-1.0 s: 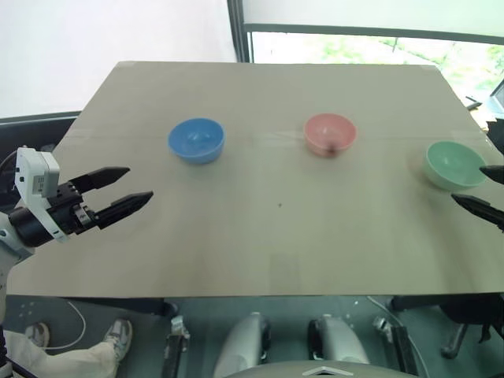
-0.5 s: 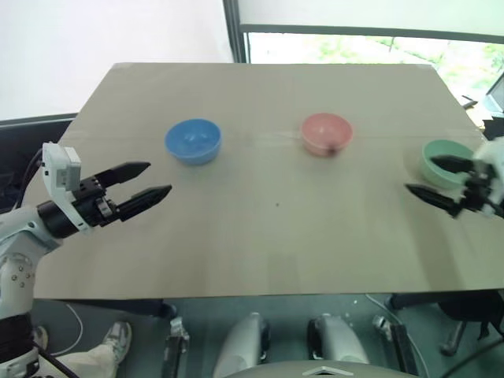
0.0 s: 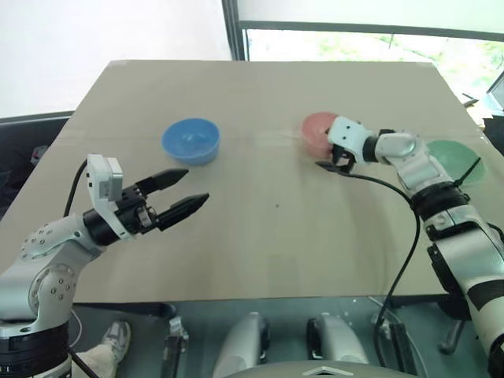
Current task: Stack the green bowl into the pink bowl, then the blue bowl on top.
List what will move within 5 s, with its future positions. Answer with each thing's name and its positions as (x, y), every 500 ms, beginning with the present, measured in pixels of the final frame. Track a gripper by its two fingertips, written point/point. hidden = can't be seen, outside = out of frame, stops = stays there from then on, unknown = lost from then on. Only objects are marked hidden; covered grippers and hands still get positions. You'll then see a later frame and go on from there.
pink bowl: (327, 135) (329, 127) (338, 179) (332, 200) (334, 201) (332, 200) (332, 200) (337, 201) (337, 201) (334, 201) (339, 201)
green bowl: (454, 164) (445, 160) (453, 163) (451, 164) (451, 165) (451, 159) (417, 141) (343, 196) (337, 197) (335, 197) (343, 196)
blue bowl: (191, 142) (186, 143) (192, 141) (191, 141) (194, 141) (189, 142) (189, 142) (195, 139) (195, 139) (193, 134) (235, 107)
left gripper: (189, 170)/(209, 195) (187, 176)/(209, 201) (189, 172)/(211, 196) (200, 172)/(220, 195) (207, 174)/(226, 198) (209, 176)/(228, 200) (219, 183)/(229, 220) (217, 181)/(228, 215) (191, 146)/(202, 166) (206, 150)/(215, 158) (248, 131)/(254, 136)
right gripper: (325, 132)/(315, 163) (324, 147)/(320, 153) (342, 204)/(341, 210) (328, 205)/(332, 237) (441, 137)/(418, 151) (426, 155)/(419, 166) (406, 154)/(395, 163) (333, 198)/(329, 213) (310, 139)/(298, 172) (303, 128)/(290, 158) (326, 124)/(309, 152)

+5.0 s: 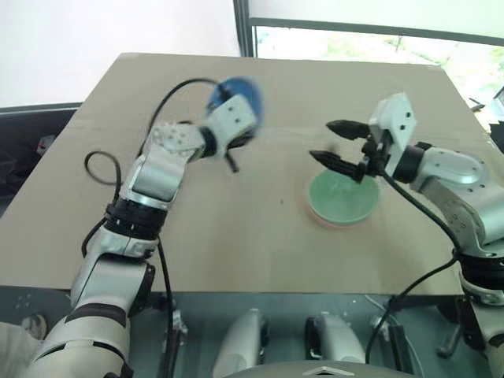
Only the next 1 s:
blue bowl: (235, 107) (336, 146) (335, 186)
left gripper: (248, 131)/(254, 136) (328, 173)/(332, 182) (333, 191)/(328, 205)
right gripper: (326, 124)/(309, 152) (439, 135)/(410, 156) (491, 191)/(461, 218)

